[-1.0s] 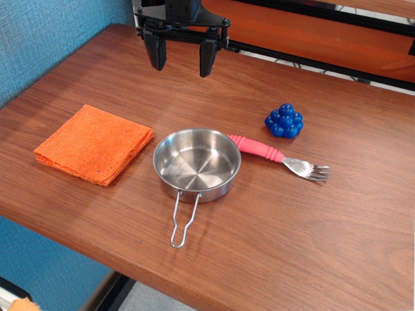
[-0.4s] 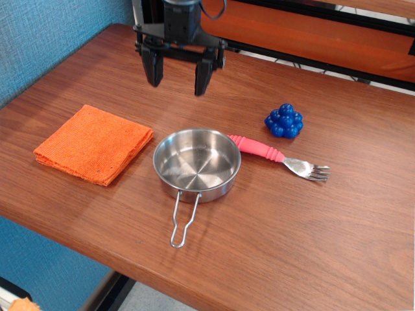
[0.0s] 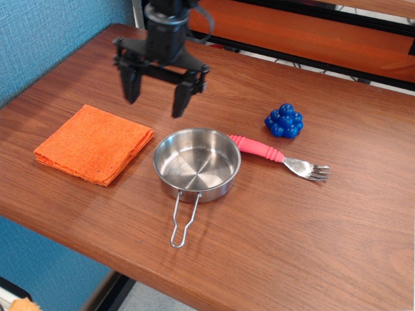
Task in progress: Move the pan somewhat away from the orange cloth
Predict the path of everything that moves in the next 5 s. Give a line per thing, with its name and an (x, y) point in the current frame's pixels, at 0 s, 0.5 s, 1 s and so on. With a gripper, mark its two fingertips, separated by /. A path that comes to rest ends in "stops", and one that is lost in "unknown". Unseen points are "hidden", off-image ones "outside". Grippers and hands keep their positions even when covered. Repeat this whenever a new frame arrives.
steel pan with wire handle: (196, 169) (196, 169) (196, 169) (197, 170) (203, 172) (214, 178) (259, 197) (304, 217) (348, 238) (354, 241) (353, 240)
black robot gripper: (132, 103)/(176, 117) (125, 138)/(170, 151) (126, 159)/(171, 172) (135, 166)/(174, 176) (156, 174)/(170, 177) (168, 172)/(177, 176) (213, 186)/(222, 190) (257, 199)/(266, 205) (300, 210)/(309, 218) (306, 213)/(317, 222) (300, 209)/(319, 223)

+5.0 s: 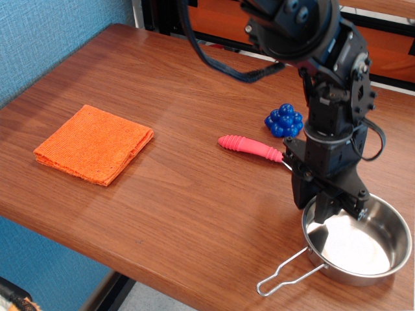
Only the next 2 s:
black robot gripper: (300, 209)/(319, 223) (294, 171)/(337, 199) (263, 133)/(311, 155) (194, 104)/(243, 114) (133, 92)/(180, 94)

